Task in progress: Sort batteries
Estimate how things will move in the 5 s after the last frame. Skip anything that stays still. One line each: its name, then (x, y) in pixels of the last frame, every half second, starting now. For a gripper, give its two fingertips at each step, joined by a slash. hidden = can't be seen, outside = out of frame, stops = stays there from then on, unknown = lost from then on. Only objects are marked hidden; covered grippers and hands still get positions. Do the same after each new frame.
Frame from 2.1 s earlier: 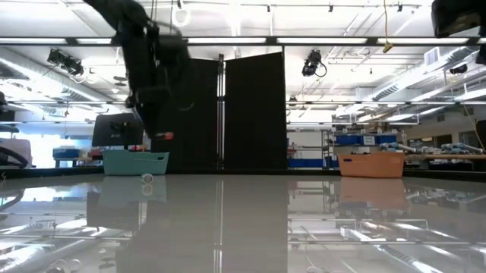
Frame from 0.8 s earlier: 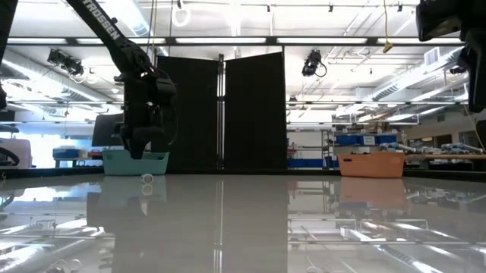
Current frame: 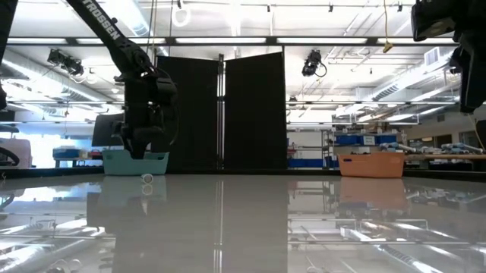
silver battery: (147, 179) (147, 179) (147, 179) (147, 179) (147, 179) (147, 179) (145, 179) (144, 179) (201, 138) (254, 85) (258, 54)
robot's left gripper: (133, 160)/(137, 163) (142, 141)/(143, 141) (162, 106)/(162, 106) (163, 97)/(163, 97) (145, 118)/(142, 118) (157, 149)/(142, 150) (152, 173)/(135, 175) (144, 185)/(131, 186) (189, 168)/(186, 168) (258, 72)/(258, 70) (261, 55)/(261, 52)
robot's right gripper: (474, 104)/(468, 110) (461, 109)/(457, 114) (414, 108)/(412, 110) (312, 70)/(312, 70) (308, 68)/(308, 68) (309, 69)/(309, 70) (312, 72)/(312, 73) (314, 72)/(314, 73) (318, 77)/(318, 78) (300, 47)/(300, 48) (269, 34)/(272, 42)

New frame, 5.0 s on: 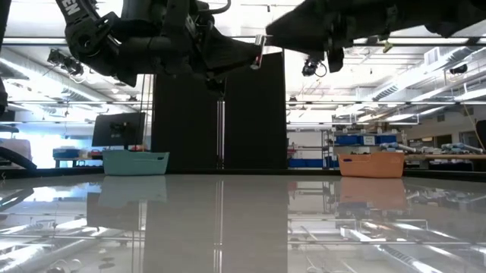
silver battery: (258, 52) (258, 51) (259, 53) (259, 54) (273, 30) (381, 64) hidden hidden hidden hidden hidden
robot's left gripper: (261, 55)/(261, 52) (262, 53)/(261, 49) (262, 56)/(261, 53) (262, 58)/(261, 54) (262, 62)/(261, 53) (262, 64)/(261, 55) (259, 72)/(257, 67) (247, 67)/(246, 66) (247, 79)/(247, 79) (247, 80)/(247, 80) (242, 80)/(242, 79)
robot's right gripper: (268, 32)/(271, 41) (259, 33)/(265, 47) (254, 40)/(257, 47) (255, 41)/(256, 46) (269, 17)/(270, 22) (359, 55)/(360, 59) outside outside outside outside outside

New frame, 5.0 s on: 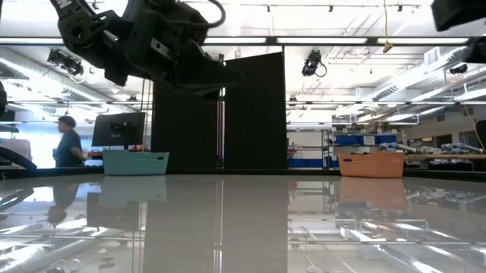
robot's left gripper: (242, 80)/(242, 79) (217, 64)/(217, 64) (202, 63)/(202, 63) (183, 58)/(183, 58) (173, 65)/(173, 65) (171, 68)/(171, 68) (155, 67)/(155, 67) (145, 73)/(144, 73) (136, 70)/(135, 70) (124, 76)/(124, 76) (117, 77)/(117, 77)
robot's right gripper: outside (457, 103)/(456, 104) (388, 94)/(388, 95) (343, 80)/(343, 80) (313, 85)/(313, 85) (297, 89)/(297, 89) (303, 72)/(303, 72) (319, 64)/(319, 64) (342, 73)/(342, 73) (356, 80)/(356, 80) (364, 77)/(364, 77)

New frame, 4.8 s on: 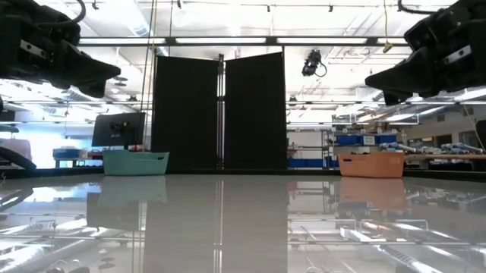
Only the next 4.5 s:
robot's left gripper: (117, 73)/(117, 73) (122, 79)/(122, 79) (123, 80)/(123, 80) (128, 83)/(128, 83) (128, 83)/(128, 83) (128, 84)/(128, 84) (123, 64)/(123, 63) stops
robot's right gripper: (365, 79)/(365, 79) (368, 81)/(368, 81) (378, 71)/(378, 71) (369, 89)/(369, 89) stops

